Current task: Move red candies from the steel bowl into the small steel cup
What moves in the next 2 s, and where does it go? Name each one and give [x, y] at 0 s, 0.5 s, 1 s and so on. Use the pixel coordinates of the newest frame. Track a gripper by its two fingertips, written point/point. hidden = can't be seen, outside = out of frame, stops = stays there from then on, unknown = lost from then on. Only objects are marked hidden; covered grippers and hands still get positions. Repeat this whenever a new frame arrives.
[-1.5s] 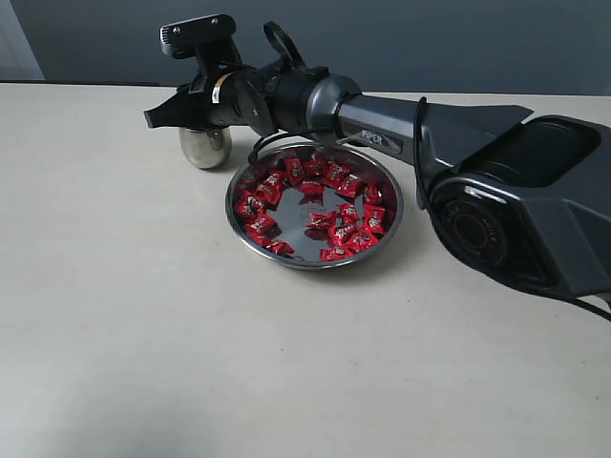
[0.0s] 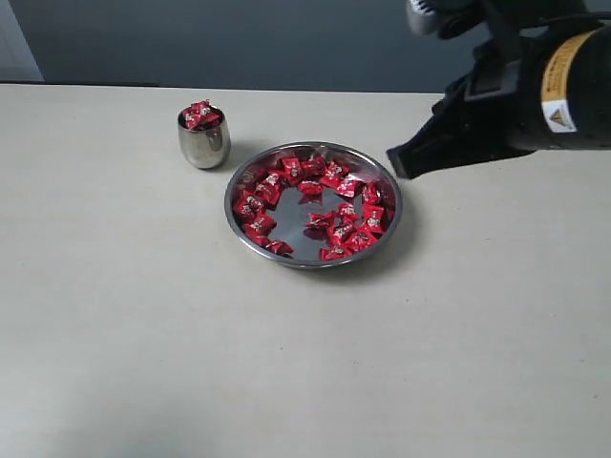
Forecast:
robot's right gripper: [438, 118]/[438, 118] outside outside stops

